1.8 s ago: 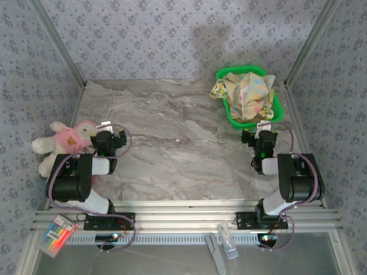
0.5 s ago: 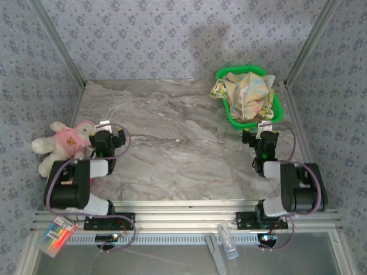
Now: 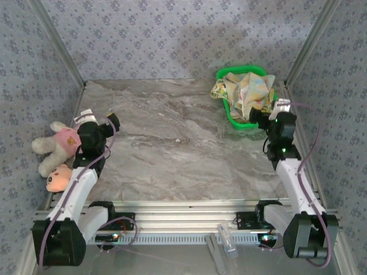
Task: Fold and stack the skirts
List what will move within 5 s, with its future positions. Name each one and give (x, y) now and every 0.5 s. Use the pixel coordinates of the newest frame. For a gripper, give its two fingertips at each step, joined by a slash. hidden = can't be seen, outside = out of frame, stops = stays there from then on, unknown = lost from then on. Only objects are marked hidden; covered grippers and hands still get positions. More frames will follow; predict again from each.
pastel floral skirt: (248, 95) (248, 95) (248, 96) (243, 90) (190, 107) (193, 126) (196, 144) (196, 144) (184, 141) (177, 149) (182, 155)
robot's left gripper: (91, 124)/(110, 115) (96, 134)/(113, 124) (112, 139)/(127, 129) (124, 135)/(138, 127) (107, 128)/(124, 117) (116, 132)/(133, 122) (127, 138)/(145, 130) (130, 148)/(147, 140) (133, 154)/(149, 145) (109, 137)/(127, 126) (131, 144)/(149, 137)
robot's right gripper: (257, 108)/(279, 111) (248, 88)/(268, 91) (248, 94)/(251, 94) (244, 75)/(245, 75) (187, 81)/(187, 81) (208, 112)/(217, 112) (217, 131)/(235, 133) (207, 159)/(219, 160) (198, 162)/(200, 162) (178, 131)/(179, 131) (206, 137)/(216, 139)

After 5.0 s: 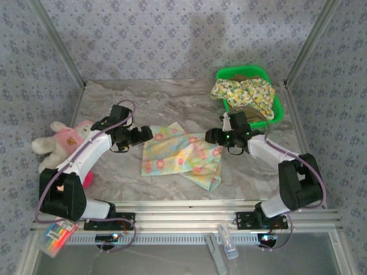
pastel floral skirt: (182, 155) (182, 155) (182, 155) (182, 155) (183, 155) (183, 155) (184, 154) (184, 154) (181, 129) (173, 120) (165, 118)
robot's left gripper: (131, 144)/(149, 137) (121, 153)/(140, 145) (121, 162)/(139, 151) (127, 163)/(141, 151) (141, 165)/(148, 153) (151, 167)/(156, 156) (156, 167)/(160, 158) (155, 150)/(155, 150) (138, 90)/(138, 90) (120, 77)/(120, 77) (126, 79)/(126, 79)
robot's right gripper: (206, 137)/(216, 139) (211, 152)/(220, 141) (215, 155)/(216, 146) (216, 150)/(216, 150) (215, 147)/(215, 147) (213, 147)/(213, 147) (211, 148)/(211, 148) (212, 148)/(212, 148) (210, 109)/(210, 109) (205, 108)/(205, 107) (207, 101)/(207, 101)

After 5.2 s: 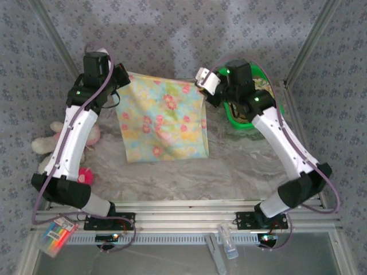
pastel floral skirt: (162, 120) (157, 101) (163, 115) (169, 129) (174, 142) (175, 139) (175, 139) (173, 142) stops
robot's left gripper: (123, 72)/(123, 72) (124, 106)/(124, 105) (115, 167)/(131, 154) (138, 153)/(153, 141) (140, 166)/(154, 154) (138, 155)/(153, 143) (150, 143)/(166, 133) (144, 149)/(161, 142) (171, 135)/(187, 128) (165, 131)/(181, 124) (143, 143)/(160, 133)
robot's right gripper: (201, 87)/(201, 86) (200, 109)/(200, 109) (195, 182)/(198, 160) (181, 154)/(200, 148) (183, 149)/(201, 151) (182, 133)/(200, 132) (186, 157)/(204, 159) (186, 159)/(204, 162) (185, 161)/(203, 164) (195, 159)/(211, 164) (210, 170)/(219, 175)

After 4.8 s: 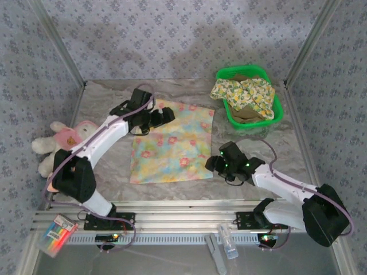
pastel floral skirt: (173, 142) (173, 142) (173, 142) (172, 142) (171, 141) (171, 141) (170, 140) (170, 141) (169, 141) (173, 136) (176, 128)
robot's left gripper: (155, 127)/(172, 118) (137, 150)/(153, 139) (135, 154)/(151, 142) (133, 158)/(149, 146) (130, 165)/(146, 152) (125, 186)/(135, 177) (128, 184)/(136, 177) (127, 182)/(135, 176) (129, 181)/(129, 181) (131, 171)/(131, 171) (132, 118)/(132, 118)
robot's right gripper: (208, 166)/(220, 172) (208, 170)/(216, 175) (207, 173)/(214, 177) (205, 171)/(211, 175) (207, 174)/(209, 176) (208, 173)/(208, 173) (208, 173)/(208, 173) (208, 173)/(208, 173) (208, 173)/(208, 173) (212, 162)/(212, 162) (221, 132)/(221, 133)

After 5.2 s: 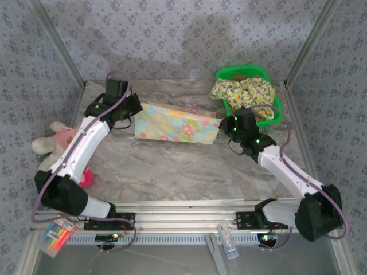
pastel floral skirt: (177, 124) (176, 124) (175, 124) (175, 124) (175, 128) (173, 142) stops
robot's left gripper: (136, 105)/(136, 105) (140, 103)/(140, 103) (143, 99)/(149, 96) (147, 117)/(163, 109) (155, 126)/(169, 118) (150, 138)/(165, 130) (150, 127)/(165, 119) (150, 127)/(165, 120) (167, 135)/(182, 127) (166, 150)/(182, 142) (166, 151)/(182, 142)
robot's right gripper: (224, 122)/(224, 122) (218, 113)/(218, 113) (213, 110)/(218, 112) (190, 109)/(208, 115) (186, 127)/(203, 130) (184, 138)/(200, 138) (175, 130)/(191, 129) (190, 126)/(207, 130) (202, 132)/(218, 138) (200, 136)/(214, 143) (200, 142)/(206, 146)

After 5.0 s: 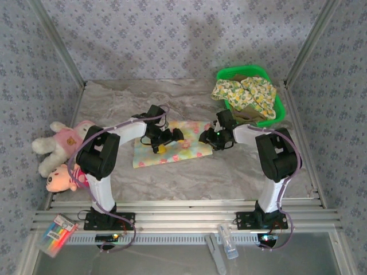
pastel floral skirt: (172, 142) (175, 142) (175, 141) (175, 140) (172, 142) (171, 144) (171, 145) (171, 145) (172, 147) (173, 149) (174, 153)
robot's left gripper: (166, 151)/(182, 142) (163, 149)/(179, 141) (144, 151)/(154, 146) (150, 153)/(152, 152) (153, 153)/(153, 153) (152, 154)/(153, 154) (150, 154)/(152, 153) (140, 148)/(144, 147) (165, 144)/(169, 143) (158, 156)/(161, 155) (148, 141)/(161, 137)
robot's right gripper: (200, 142)/(206, 146) (208, 139)/(208, 139) (211, 125)/(212, 125) (196, 127)/(196, 127) (174, 137)/(174, 136) (167, 141)/(167, 142) (163, 143)/(173, 145) (187, 134)/(192, 134) (185, 130)/(185, 130) (191, 147)/(192, 147) (192, 141)/(201, 140)

